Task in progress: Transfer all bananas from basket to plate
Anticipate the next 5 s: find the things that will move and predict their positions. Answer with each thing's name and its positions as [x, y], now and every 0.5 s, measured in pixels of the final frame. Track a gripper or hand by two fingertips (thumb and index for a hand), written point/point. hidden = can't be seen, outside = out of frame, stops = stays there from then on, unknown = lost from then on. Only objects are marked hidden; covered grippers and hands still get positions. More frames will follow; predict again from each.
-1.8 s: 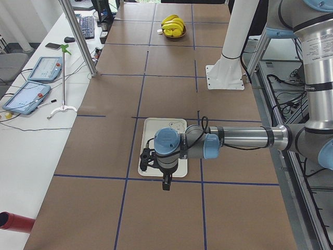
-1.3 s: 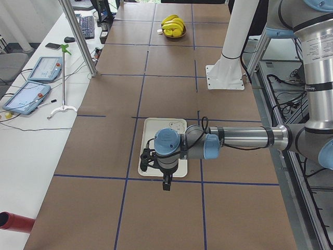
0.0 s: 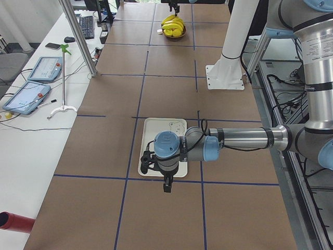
yellow banana: [170, 18] [170, 18] [170, 18] [170, 18] [168, 15] [166, 11] [164, 10] [161, 21] [158, 32] [161, 40] [165, 48]
robot's left gripper: [169, 188]/[171, 168] [169, 188]/[171, 169] [169, 188]/[172, 169] [170, 189]/[172, 170] [170, 189]/[172, 170] [168, 185]/[171, 166] [152, 168]/[158, 151] [145, 155]/[153, 139] [148, 132]/[155, 117] [150, 104]/[154, 90] [151, 84]/[152, 70]
robot's right gripper: [176, 17]/[171, 13] [177, 19]/[172, 15] [178, 20]/[173, 16] [177, 20]/[174, 18] [176, 19]/[174, 18] [174, 13]/[172, 11] [171, 13]/[170, 11] [168, 22]/[167, 21] [167, 37]/[166, 36] [169, 47]/[168, 47] [172, 55]/[172, 55]

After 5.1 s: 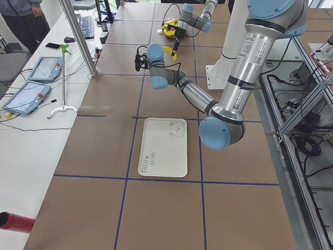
yellow banana: [166, 51] [165, 52] [165, 54] [165, 55] [165, 55] [165, 55] [164, 59] [163, 68] [162, 77] [161, 96] [159, 116]
robot's left gripper: [153, 79]/[153, 65] [159, 66]/[159, 52] [163, 62]/[163, 49] [164, 61]/[164, 51] [163, 60]/[163, 52] [163, 58]/[163, 54] [163, 59]/[163, 54] [163, 62]/[163, 58] [160, 79]/[159, 75] [160, 99]/[158, 96] [157, 121]/[156, 117]
robot's right gripper: [173, 56]/[172, 56] [172, 62]/[172, 62] [173, 63]/[173, 63] [175, 63]/[174, 64] [175, 63]/[174, 64] [175, 63]/[174, 63] [176, 62]/[175, 62] [177, 57]/[176, 58] [177, 52]/[176, 52] [169, 46]/[170, 42] [169, 34]/[168, 29]

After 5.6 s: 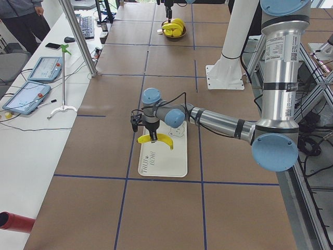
yellow banana: [157, 139] [157, 154] [157, 165] stops
human hand on the right: [38, 13]/[40, 16] [38, 13]/[40, 16] [38, 13]/[40, 15] [37, 12]/[39, 15] [31, 14]/[34, 17] [26, 15]/[29, 18] [25, 13]/[29, 16] [25, 11]/[28, 14] outside outside outside
robot's left gripper: [153, 142]/[152, 138] [152, 161]/[151, 156] [155, 168]/[153, 160] [153, 163]/[151, 147] [150, 153]/[151, 138] [150, 150]/[150, 135] [150, 150]/[150, 135] [150, 150]/[151, 135] [151, 151]/[151, 135] [150, 149]/[150, 134] [145, 138]/[148, 122]
robot's right gripper: [170, 24]/[168, 19] [170, 22]/[168, 18] [170, 22]/[168, 17] [171, 22]/[169, 17] [175, 21]/[173, 16] [176, 27]/[175, 22] [177, 29]/[176, 24] [177, 30]/[176, 26] [176, 30]/[176, 27] [176, 28]/[175, 26] [174, 27]/[173, 25]

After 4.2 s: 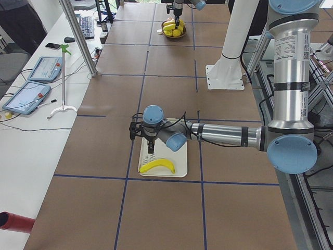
yellow banana: [173, 27] [171, 28] [169, 29] [169, 35] [170, 45] [172, 55] hidden hidden hidden hidden hidden
robot's left gripper: [150, 151]/[151, 135] [149, 147]/[150, 132] [144, 130]/[147, 115] [143, 105]/[145, 91] [147, 80]/[146, 66] [152, 68]/[151, 54] [158, 64]/[157, 51] [163, 65]/[161, 53] [163, 64]/[162, 56] [163, 63]/[162, 58] [162, 65]/[161, 61]
robot's right gripper: [176, 30]/[176, 27] [176, 27]/[175, 25] [172, 28]/[172, 27] [170, 38]/[170, 38] [172, 49]/[172, 49] [175, 57]/[174, 58] [174, 62]/[173, 63] [173, 63]/[173, 63] [173, 63]/[173, 64] [173, 63]/[173, 64] [173, 60]/[173, 62]

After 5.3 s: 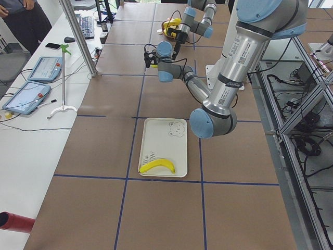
yellow banana: [166, 65] [166, 80] [166, 96] [165, 111] [163, 126] [160, 140] [158, 153] stops
human hand on the left: [8, 12]/[7, 16] [9, 26]/[8, 29] [10, 39]/[9, 43] [13, 49]/[11, 52] [22, 42]/[20, 45] [31, 35]/[29, 38] [38, 29]/[37, 32] [38, 28]/[37, 31] [29, 26]/[28, 30] [35, 25]/[34, 28] [40, 24]/[39, 27]
human hand on the right: [24, 6]/[27, 9] [27, 12]/[29, 15] [29, 18]/[32, 21] [32, 22]/[35, 24] [38, 19]/[41, 21] [44, 16]/[48, 18] [50, 12]/[54, 14] [55, 8]/[58, 10] [61, 12]/[64, 14] outside outside
robot's left gripper: [159, 69]/[158, 64] [154, 78]/[152, 74] [157, 95]/[155, 91] [156, 118]/[153, 114] [149, 140]/[146, 136] [149, 155]/[146, 151] [150, 156]/[144, 150] [149, 141]/[140, 129] [153, 117]/[147, 104] [156, 111]/[151, 98] [157, 109]/[152, 96]
robot's right gripper: [173, 58]/[173, 60] [172, 54]/[173, 54] [170, 44]/[172, 41] [170, 34]/[171, 30] [170, 31]/[171, 26] [170, 31]/[171, 26] [170, 30]/[171, 26] [172, 28]/[173, 23] [177, 21]/[176, 15] [177, 20]/[177, 14] [176, 23]/[177, 18]

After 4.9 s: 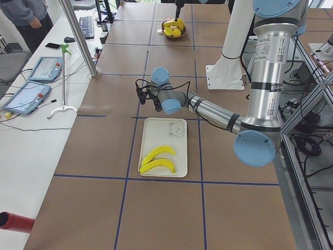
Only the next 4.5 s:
yellow banana: [174, 23] [174, 23] [174, 23] [174, 23] [173, 23] [173, 23] [171, 23] [168, 22] [165, 21] [165, 31]
robot's left gripper: [157, 110]/[152, 97] [157, 109]/[152, 96] [158, 109]/[153, 96] [159, 109]/[154, 97] [159, 109]/[154, 97] [159, 109]/[154, 96] [159, 110]/[154, 97] [160, 106]/[155, 93] [159, 95]/[156, 82] [159, 80]/[156, 67]
robot's right gripper: [176, 22]/[176, 17] [178, 26]/[179, 20] [179, 27]/[179, 23] [179, 28]/[180, 24] [180, 29]/[180, 25] [179, 29]/[180, 27] [179, 25]/[180, 23] [177, 21]/[177, 19] [171, 26]/[171, 24] [171, 35]/[171, 34]

